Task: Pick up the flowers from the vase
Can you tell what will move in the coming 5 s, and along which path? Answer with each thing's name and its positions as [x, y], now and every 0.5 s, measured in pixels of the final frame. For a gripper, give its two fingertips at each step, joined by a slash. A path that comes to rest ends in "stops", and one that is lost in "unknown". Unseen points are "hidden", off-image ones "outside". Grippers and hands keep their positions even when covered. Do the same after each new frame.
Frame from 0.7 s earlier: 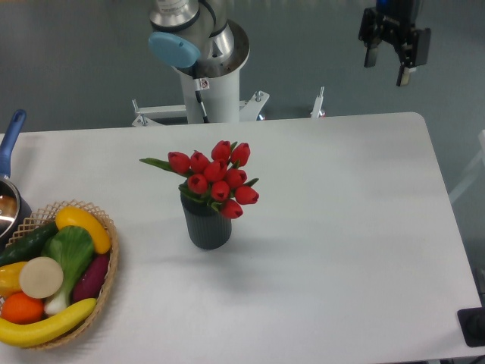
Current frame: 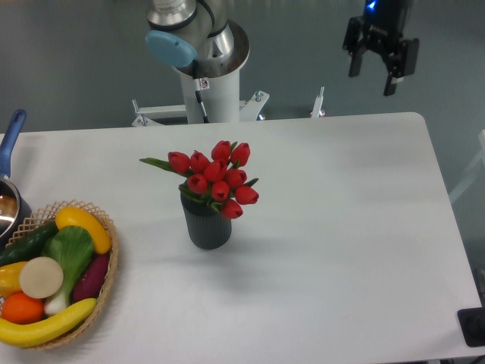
red tulip bouquet: [212, 183] [212, 183] [212, 183] [212, 183] [212, 183] [212, 183] [212, 183] [211, 181] [211, 180] [213, 168] [206, 146]
gripper: [390, 94]/[357, 76] [332, 132]/[296, 113] [291, 167]/[255, 145] [258, 179]/[224, 153] [245, 189]/[213, 162] [237, 202]/[207, 174] [227, 208]/[198, 178] [216, 206]/[200, 191] [216, 204]/[204, 193] [220, 196]/[205, 182] [214, 176]/[197, 162]

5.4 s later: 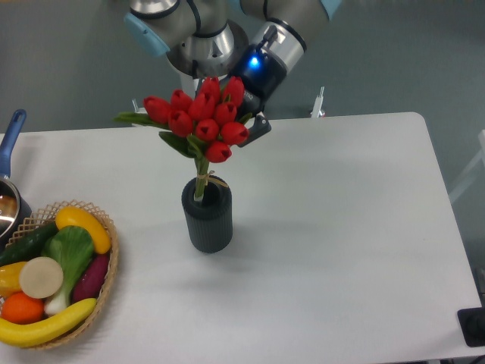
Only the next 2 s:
red tulip bouquet: [199, 127] [199, 111] [202, 101] [208, 90] [276, 105]
gripper: [208, 159]/[190, 146] [212, 144]/[193, 132] [215, 136]/[196, 125] [221, 126]/[200, 116] [283, 139]/[260, 130]

